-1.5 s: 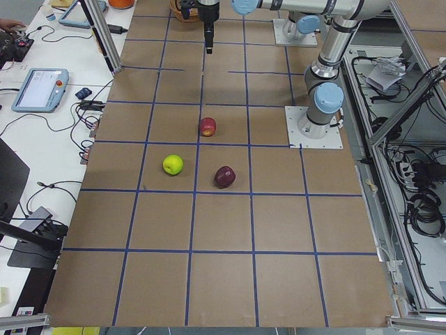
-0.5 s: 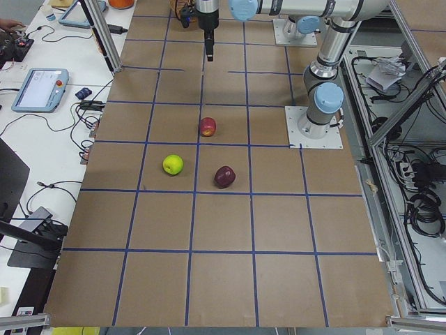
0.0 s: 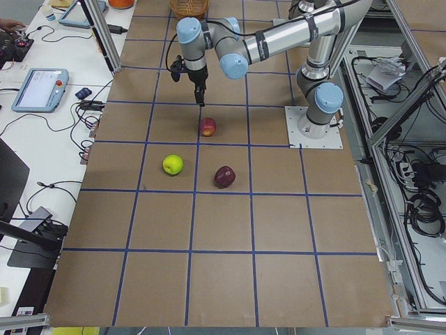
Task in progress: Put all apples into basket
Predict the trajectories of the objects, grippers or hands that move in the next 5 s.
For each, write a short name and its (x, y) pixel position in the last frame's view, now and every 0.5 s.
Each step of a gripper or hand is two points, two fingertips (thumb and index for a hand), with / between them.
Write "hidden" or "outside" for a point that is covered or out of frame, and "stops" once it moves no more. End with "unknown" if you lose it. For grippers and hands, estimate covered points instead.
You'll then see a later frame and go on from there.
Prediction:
red-yellow apple: (208, 126) (208, 126) (208, 126) (207, 124) (204, 115) (202, 102) (201, 84) (200, 65) stops
human hand: (16, 31)/(25, 27) (26, 26)/(33, 24) (37, 20)/(42, 22) (44, 16)/(47, 20) outside outside outside outside outside outside outside
robot's left gripper: (202, 108)/(204, 92) (200, 122)/(203, 107) (206, 130)/(207, 115) (209, 133)/(208, 117) (207, 131)/(207, 120) (197, 96)/(197, 85) (196, 69)/(195, 59) (200, 69)/(200, 59) (192, 74)/(191, 60) (185, 103)/(188, 87) (209, 166)/(208, 145)
robot's right gripper: outside outside outside outside outside outside outside outside outside (198, 21)/(199, 12) (196, 54)/(198, 44)

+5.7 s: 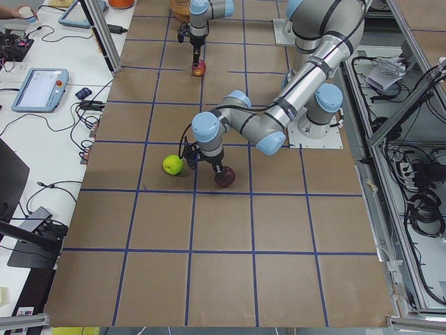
red-yellow apple: (199, 68) (199, 68) (198, 67) (196, 47) (194, 30) hidden hidden hidden hidden hidden hidden
dark red apple: (224, 177) (224, 177) (224, 177) (224, 177) (221, 167) (214, 147) (208, 128) (205, 99) (202, 68) stops
human hand: (26, 17)/(33, 11) (24, 18)/(30, 15) (23, 18)/(29, 11) (24, 22)/(29, 15) (25, 27)/(29, 22) (25, 29)/(29, 23) stops
robot's left gripper: (221, 177)/(215, 158) (223, 178)/(216, 160) (225, 181)/(217, 164) (227, 185)/(220, 167) (228, 185)/(221, 169) (227, 179)/(221, 165) (209, 140)/(206, 125) (200, 96)/(199, 84) (200, 72)/(201, 61) (203, 69)/(203, 58) (201, 69)/(201, 56)
robot's right gripper: (196, 68)/(198, 57) (197, 73)/(198, 61) (197, 74)/(198, 65) (194, 56)/(195, 49) (189, 15)/(192, 9) outside outside outside outside outside (193, 14)/(194, 7)

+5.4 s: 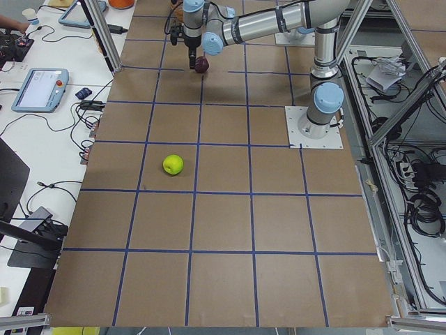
dark red apple: (201, 65) hidden hidden hidden (203, 66) (198, 44) (190, 14) hidden hidden hidden hidden
green apple: (173, 165) (173, 165) (173, 165) (173, 165) (173, 165) (171, 162) (170, 156) (173, 117) (177, 78) (189, 61) (196, 62)
robot's left gripper: (192, 70)/(192, 56) (182, 108)/(185, 92) (176, 153)/(184, 137) (169, 165)/(180, 151) (168, 169)/(182, 155) (171, 170)/(183, 157) (167, 163)/(177, 152) (171, 124)/(178, 113) (178, 84)/(180, 73) (191, 65)/(191, 55) (198, 66)/(197, 56)
robot's right gripper: (196, 30)/(198, 21) (201, 56)/(202, 47) (201, 68)/(200, 59) (205, 75)/(204, 66) (206, 77)/(205, 69) (199, 58)/(199, 51) (190, 23)/(192, 16) (191, 6)/outside (193, 4)/outside (195, 1)/outside (195, 2)/outside

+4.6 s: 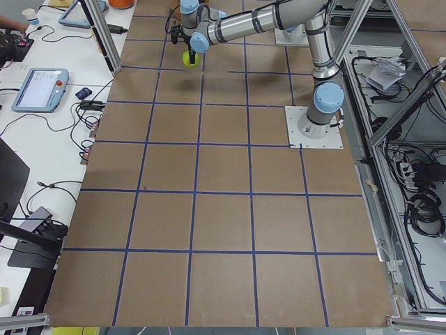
green apple: (191, 59) (198, 63) (199, 65) (198, 65) (197, 65) (196, 61) (194, 50) (192, 39) hidden hidden hidden
robot's left gripper: (193, 65)/(193, 54) (198, 66)/(197, 54) (188, 70)/(188, 57) (190, 70)/(192, 56) (203, 59)/(204, 45) (210, 58)/(210, 44) (208, 58)/(208, 44) stops
robot's right gripper: (195, 0)/outside (195, 3)/outside (195, 19)/(194, 12) (197, 51)/(197, 43) (197, 68)/(197, 58) (197, 70)/(197, 60) (198, 73)/(198, 64) (194, 56)/(194, 47) (190, 20)/(193, 13) (195, 1)/outside outside

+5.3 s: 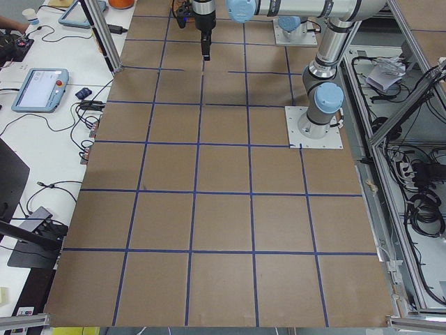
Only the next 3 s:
robot's right gripper: outside outside (202, 4)/outside outside outside outside outside

